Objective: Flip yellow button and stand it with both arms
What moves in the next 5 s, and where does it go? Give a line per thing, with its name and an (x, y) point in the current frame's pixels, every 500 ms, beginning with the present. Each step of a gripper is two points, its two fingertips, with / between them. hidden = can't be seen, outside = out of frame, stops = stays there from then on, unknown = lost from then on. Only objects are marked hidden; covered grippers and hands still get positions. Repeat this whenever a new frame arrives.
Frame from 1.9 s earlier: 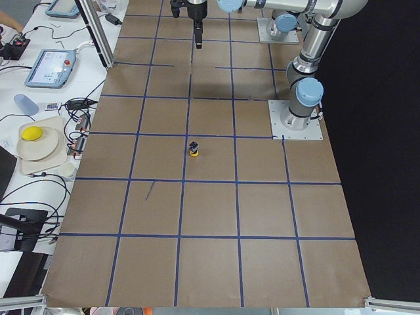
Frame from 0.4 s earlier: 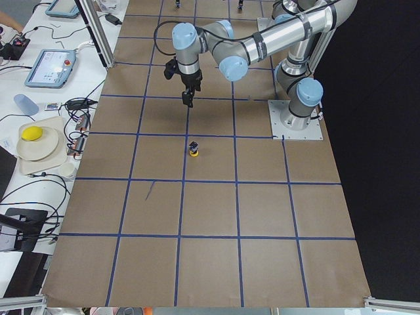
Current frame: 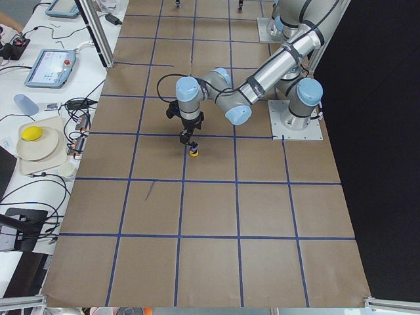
yellow and black push button: (194, 149) (194, 149) (194, 145) (197, 127) (201, 108) (203, 96) hidden hidden hidden hidden hidden
robot's left gripper: (188, 141)/(198, 127) (189, 151)/(200, 137) (189, 152)/(199, 140) (190, 148)/(195, 142) (193, 123)/(198, 117) (203, 78)/(205, 70) (207, 34)/(208, 25) (209, 10)/(209, 1) (208, 3)/outside stops
robot's right gripper: outside (225, 0)/outside outside outside (228, 1)/outside (229, 2)/outside (229, 1)/outside (225, 1)/outside outside outside outside

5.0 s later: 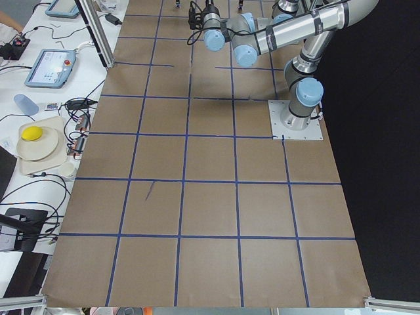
robot's left gripper: (208, 3)/outside (208, 3)/outside (208, 3)/outside (208, 3)/outside (208, 3)/outside (208, 3)/outside (208, 3)/outside (208, 7)/outside (207, 17)/outside (204, 37)/(204, 18) (200, 59)/(200, 40)
robot's right gripper: outside outside outside outside outside outside outside outside outside (210, 5)/(214, 5) outside

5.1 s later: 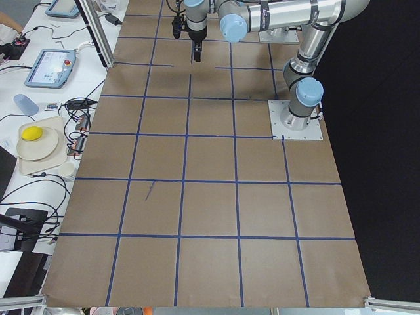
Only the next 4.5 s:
robot's left gripper: (199, 61)/(199, 43) (198, 52)/(200, 39) (199, 48)/(200, 35) stops
robot's right gripper: outside outside outside outside (210, 1)/outside outside outside outside outside outside

